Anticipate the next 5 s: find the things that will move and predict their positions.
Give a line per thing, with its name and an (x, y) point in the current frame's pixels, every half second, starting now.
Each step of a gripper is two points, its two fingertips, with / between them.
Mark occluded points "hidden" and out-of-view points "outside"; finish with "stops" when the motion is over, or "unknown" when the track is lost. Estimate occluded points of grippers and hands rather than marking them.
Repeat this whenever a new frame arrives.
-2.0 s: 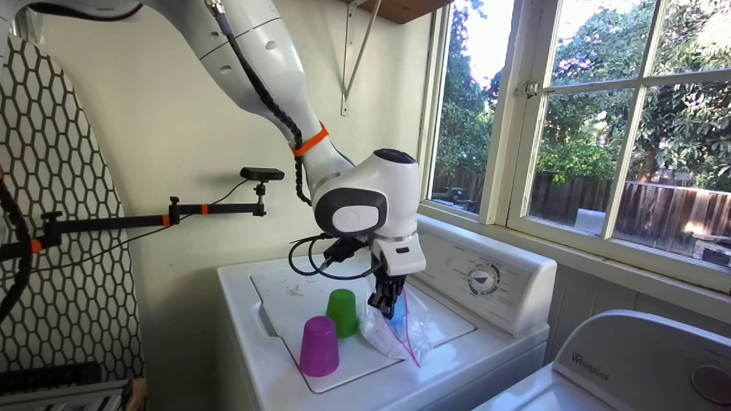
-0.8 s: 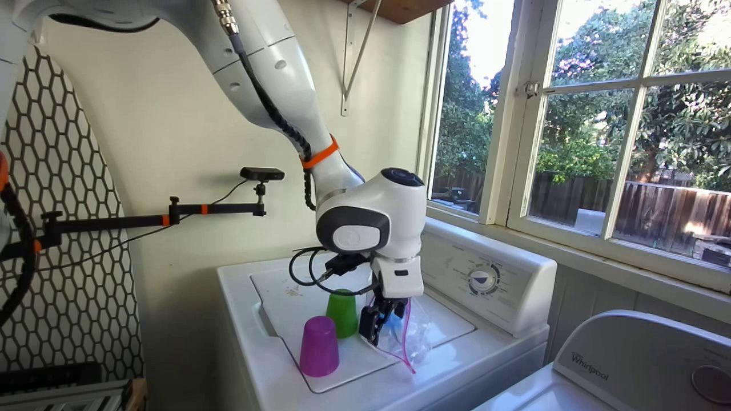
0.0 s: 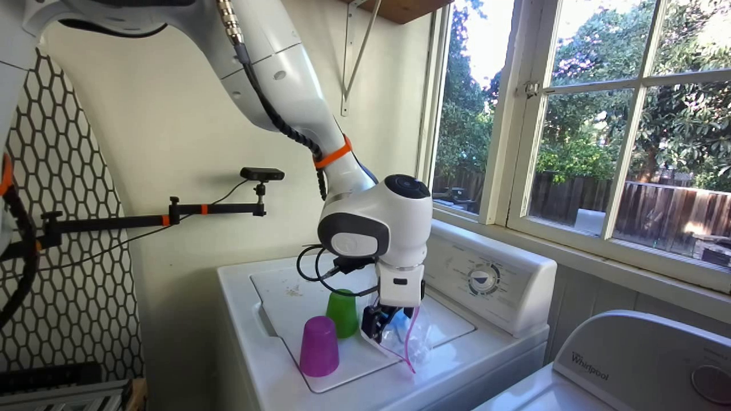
gripper: (377, 340)/(406, 317) (377, 340)/(399, 323) (389, 330)/(394, 326) (397, 328)/(406, 320) (391, 334)/(416, 312) (391, 337)/(419, 313) (393, 326)/(419, 300) (384, 323)/(409, 298) (380, 328)/(404, 304) (381, 336)/(406, 311) (390, 340)/(416, 314)

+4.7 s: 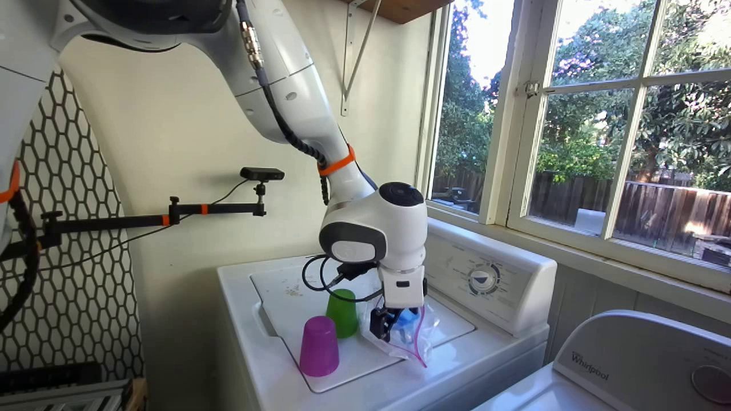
gripper: (386, 339)/(411, 313) (392, 341)/(418, 315) (391, 341)/(418, 316) (390, 344)/(417, 320) (393, 348)/(421, 324) (402, 343)/(414, 333) (407, 331)/(413, 326) (402, 337)/(420, 316) (399, 331)/(420, 303) (390, 311)/(410, 285) (372, 320)/(392, 296)

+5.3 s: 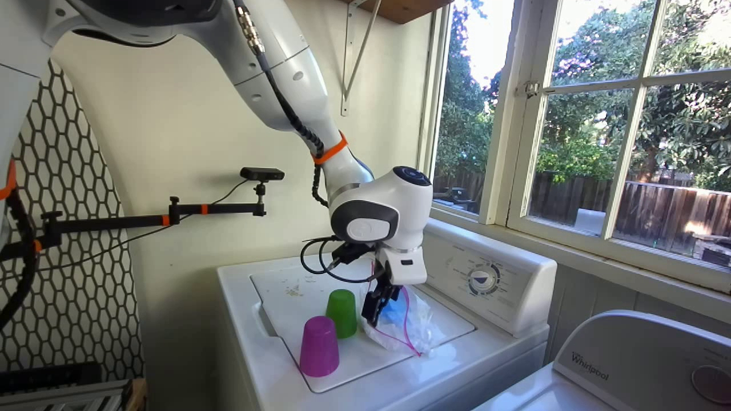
gripper: (372, 325)/(391, 300) (388, 324)/(406, 298) (397, 334)/(411, 313) (401, 330)/(412, 313) (400, 327)/(413, 307) (402, 327)/(405, 322) (402, 325)/(404, 321) (406, 310)/(408, 306) (416, 302)/(418, 297) (421, 304)/(422, 299) (397, 294)/(401, 280)

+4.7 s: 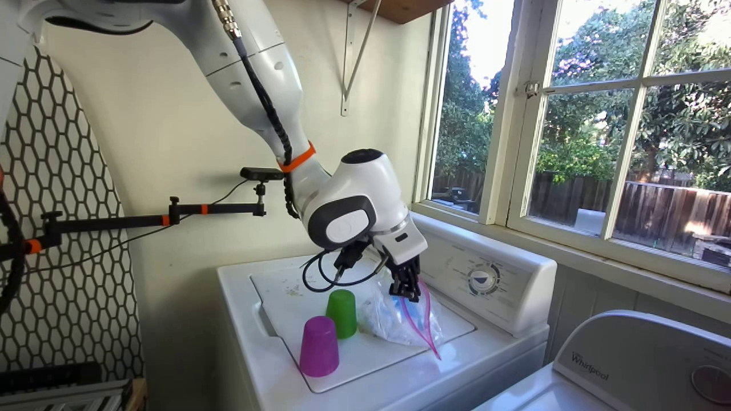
gripper: (414, 300)/(415, 295) (393, 295)/(399, 275) (397, 300)/(406, 273) (406, 284)/(413, 254) (399, 291)/(404, 263) (394, 307)/(396, 280) (409, 302)/(410, 271) (420, 304)/(420, 273) (416, 304)/(416, 290) (404, 294)/(404, 292) (401, 303)/(402, 283)

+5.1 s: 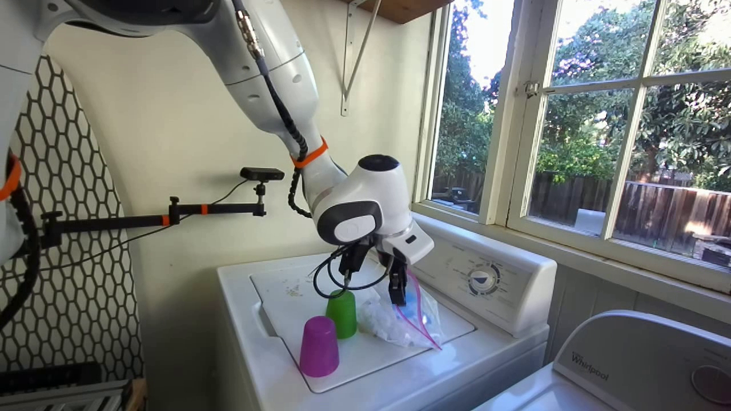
clear zip bag with pink seal: (400, 312) (399, 313) (399, 311) (399, 310) (400, 308) (403, 305) (406, 302) (410, 298) (407, 302) stops
gripper: (401, 305)/(402, 283) (401, 309)/(401, 285) (397, 310)/(397, 288) (395, 310)/(395, 281) (392, 306)/(391, 286) (396, 305)/(395, 288) (401, 286)/(400, 269) (412, 277)/(411, 259) (419, 285)/(421, 266) (403, 292)/(404, 265) (397, 301)/(396, 287)

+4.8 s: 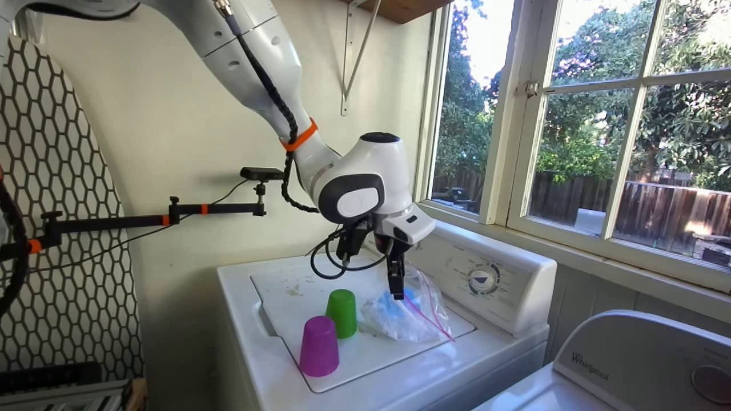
clear zip bag with pink seal: (407, 307) (406, 307) (405, 306) (404, 306) (399, 300) stops
gripper: (399, 298)/(398, 278) (394, 305)/(391, 287) (394, 299)/(387, 274) (394, 304)/(384, 282) (400, 306)/(393, 293) (408, 292)/(406, 290) (416, 288)/(415, 286) (427, 274)/(425, 272) (437, 276)/(435, 275) (443, 273)/(441, 272) (431, 266)/(429, 265)

